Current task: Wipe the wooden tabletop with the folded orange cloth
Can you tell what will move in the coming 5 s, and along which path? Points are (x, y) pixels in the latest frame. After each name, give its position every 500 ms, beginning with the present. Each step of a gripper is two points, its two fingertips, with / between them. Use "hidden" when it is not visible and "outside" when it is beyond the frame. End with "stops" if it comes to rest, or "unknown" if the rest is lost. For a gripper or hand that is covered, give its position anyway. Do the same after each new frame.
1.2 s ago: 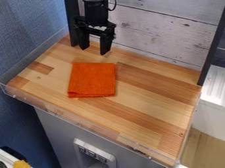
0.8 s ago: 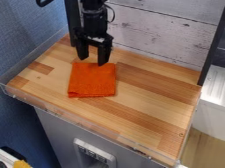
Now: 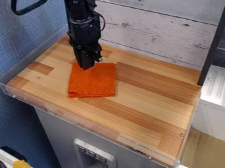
folded orange cloth: (92, 80) (92, 80) (92, 80) (92, 80) (91, 77) (89, 72) (90, 67) (96, 66) (100, 69) (103, 71) (104, 72)
black robot gripper: (81, 67)/(86, 69) (84, 71)/(88, 73) (87, 74)/(90, 76) (89, 78)/(93, 79) (88, 75)/(91, 77) (86, 71)/(89, 73) (85, 64)/(91, 66) (86, 59)/(101, 63) (92, 59)/(112, 65) (99, 60)/(123, 67) (103, 60)/(129, 68)

